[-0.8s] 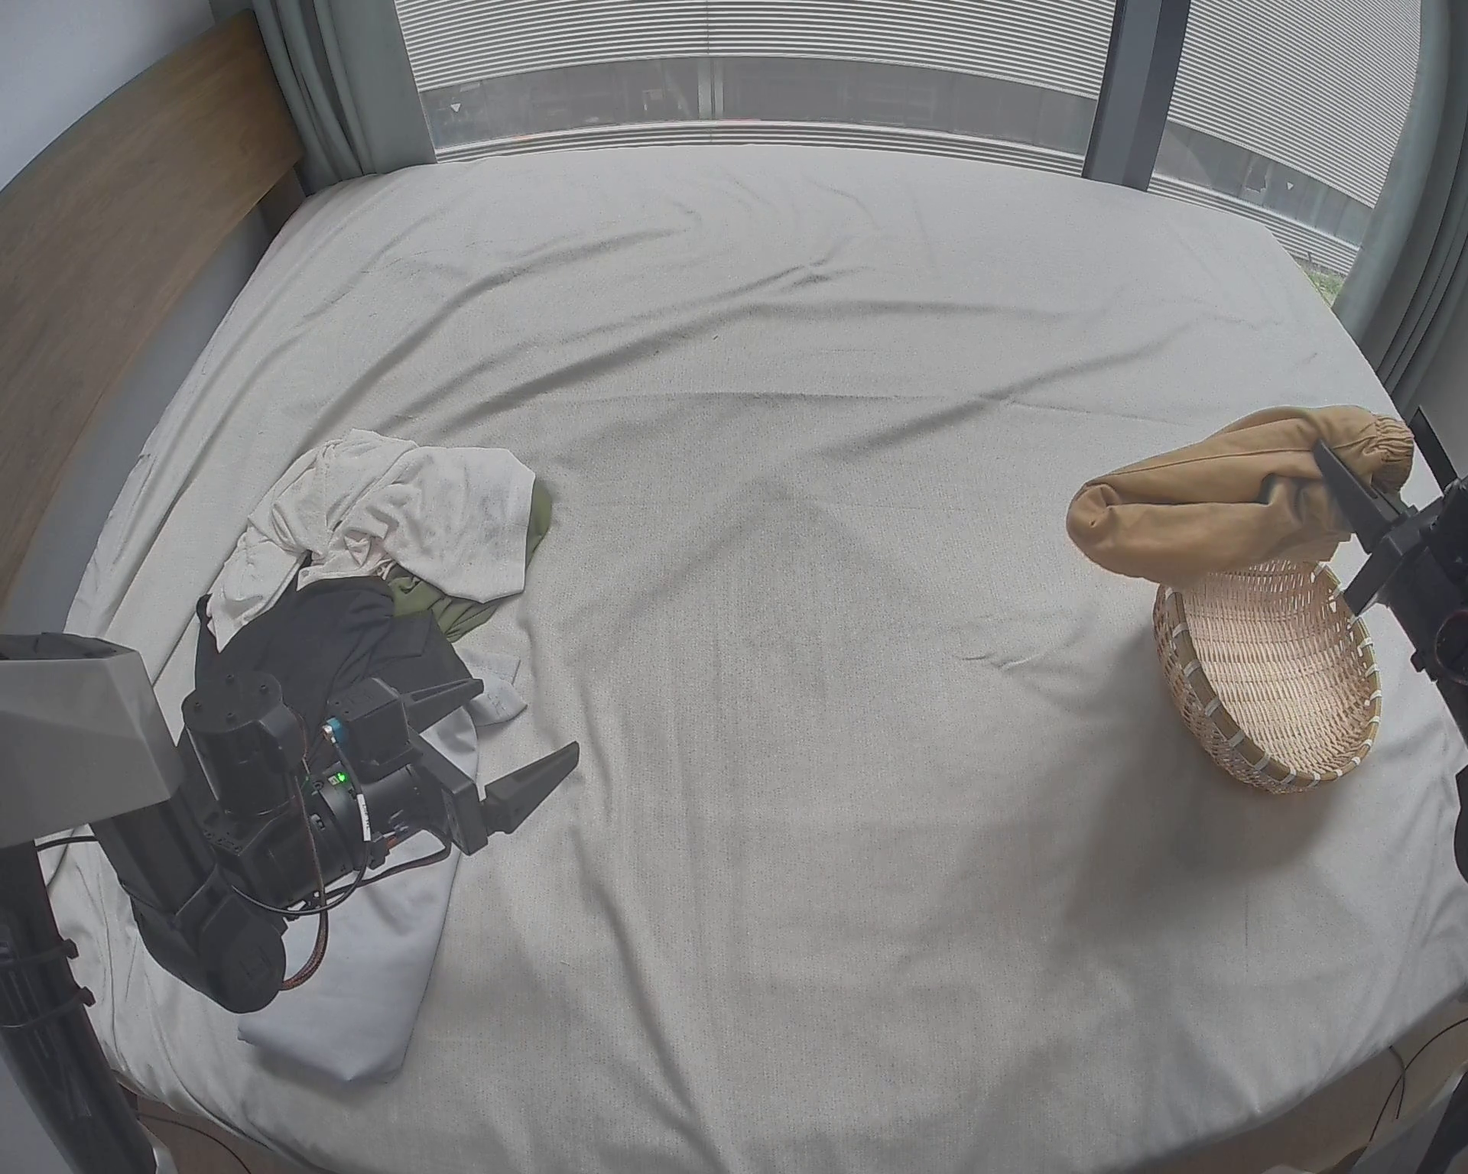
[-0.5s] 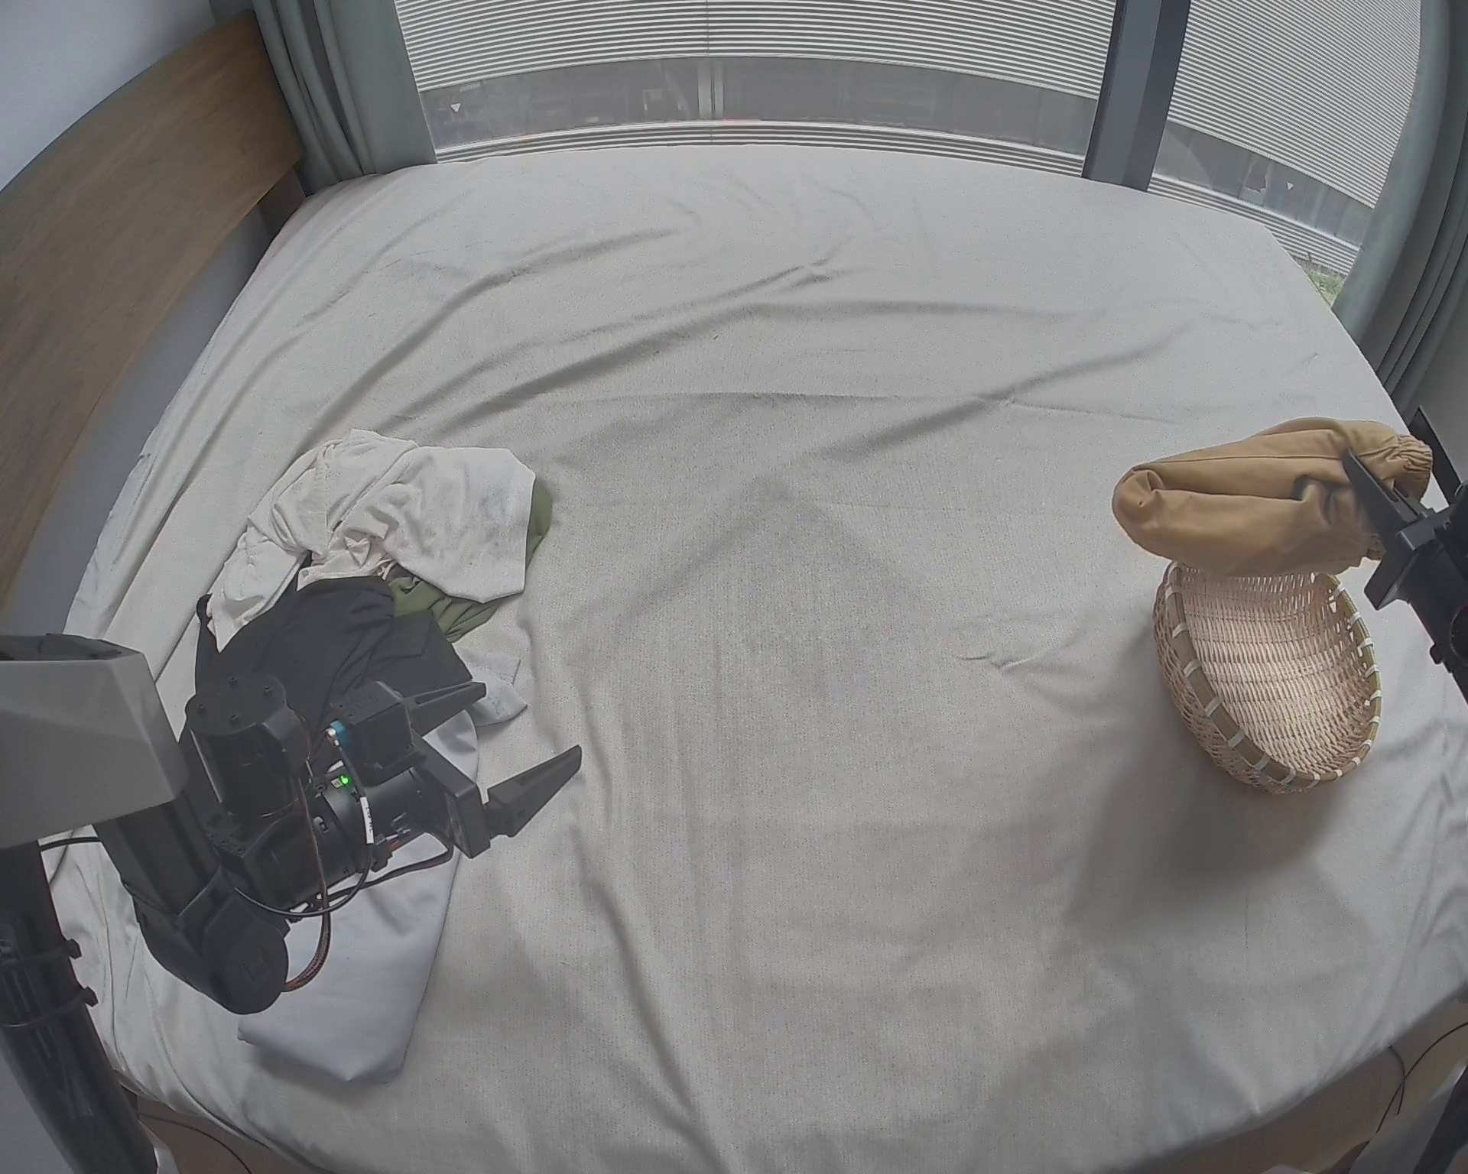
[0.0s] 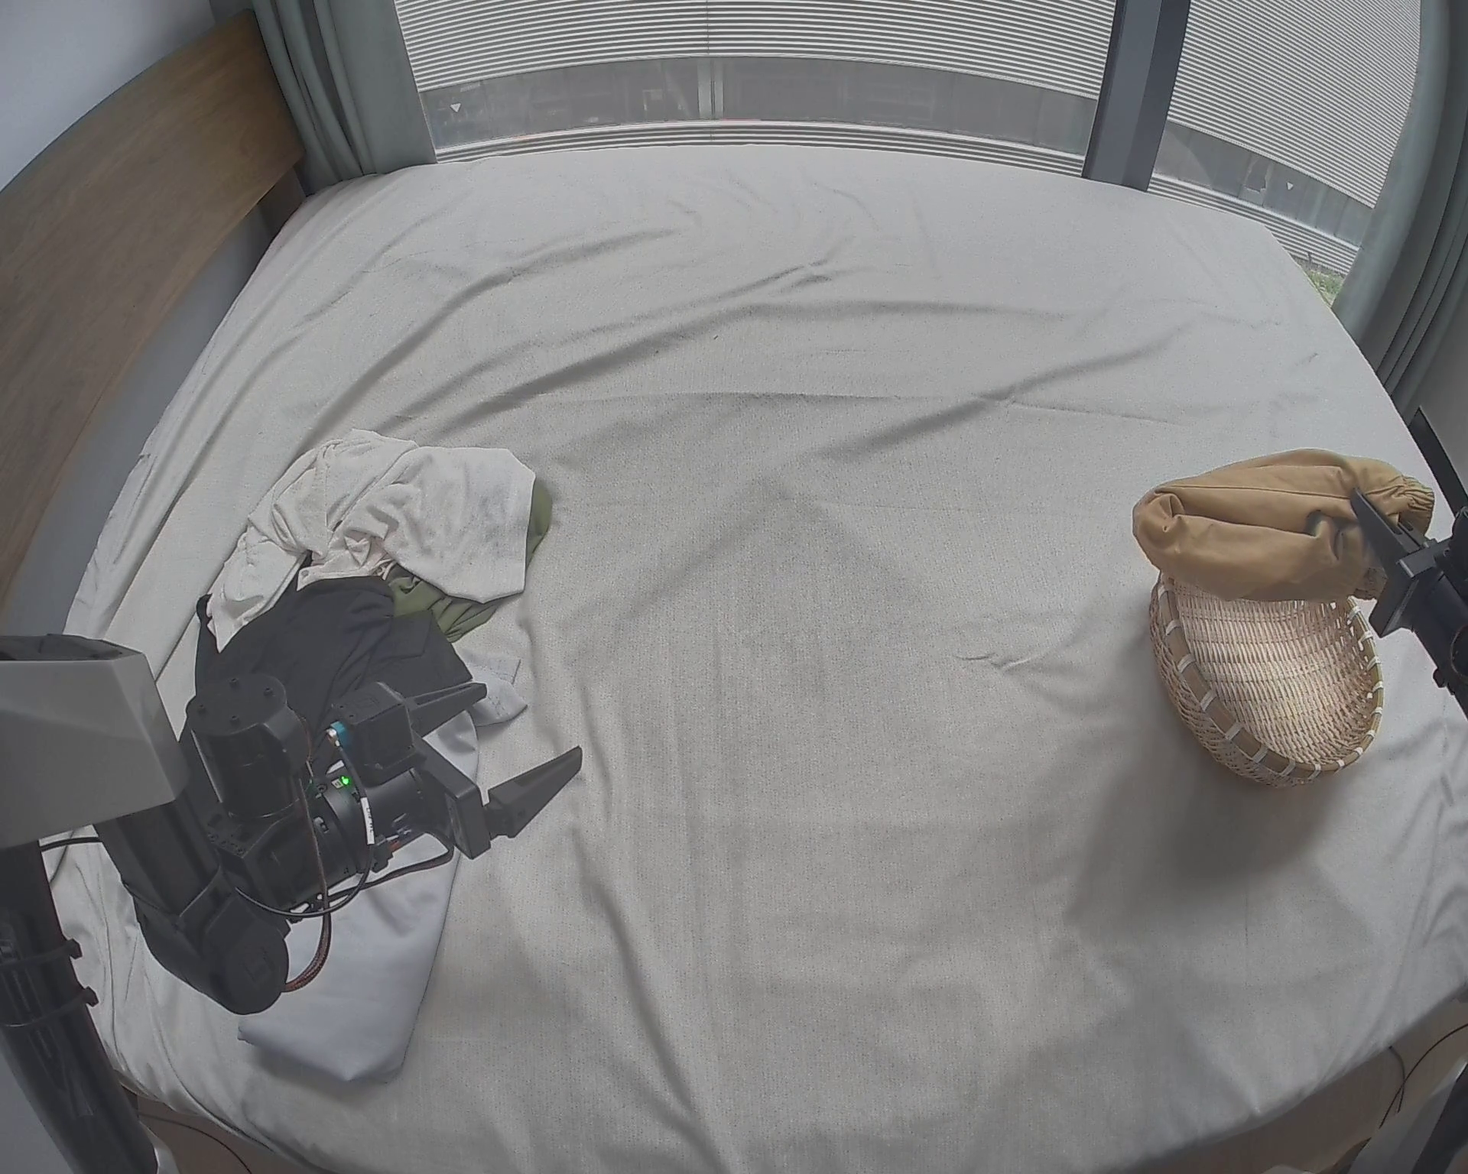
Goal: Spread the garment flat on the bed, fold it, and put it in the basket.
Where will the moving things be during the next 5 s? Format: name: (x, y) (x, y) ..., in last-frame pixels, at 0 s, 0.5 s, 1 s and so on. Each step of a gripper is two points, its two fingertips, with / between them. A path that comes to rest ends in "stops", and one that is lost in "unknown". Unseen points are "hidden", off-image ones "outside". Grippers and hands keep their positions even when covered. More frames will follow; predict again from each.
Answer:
tan folded garment: (1278, 527) (1250, 640) (1250, 647) (1250, 654) stops
robot's left gripper: (484, 689)/(575, 753) (484, 689)/(575, 753) (486, 691)/(576, 754) (467, 663)/(558, 722) (308, 642)/(397, 698) (173, 717)/(243, 743) (126, 874)/(194, 932) (100, 961)/(201, 1042) (111, 986)/(221, 1078) (88, 982)/(193, 1062) (64, 982)/(165, 1038)
robot's right gripper: (1359, 491)/(1365, 490) (1342, 504)/(1410, 489) (1272, 543)/(1341, 511) (1185, 619)/(1253, 558) (1211, 724)/(1272, 638) (1300, 864)/(1344, 759) (1360, 960)/(1400, 836) (1355, 1034)/(1415, 923) (1377, 975)/(1451, 920) (1368, 986)/(1443, 931) (1352, 1004)/(1430, 935)

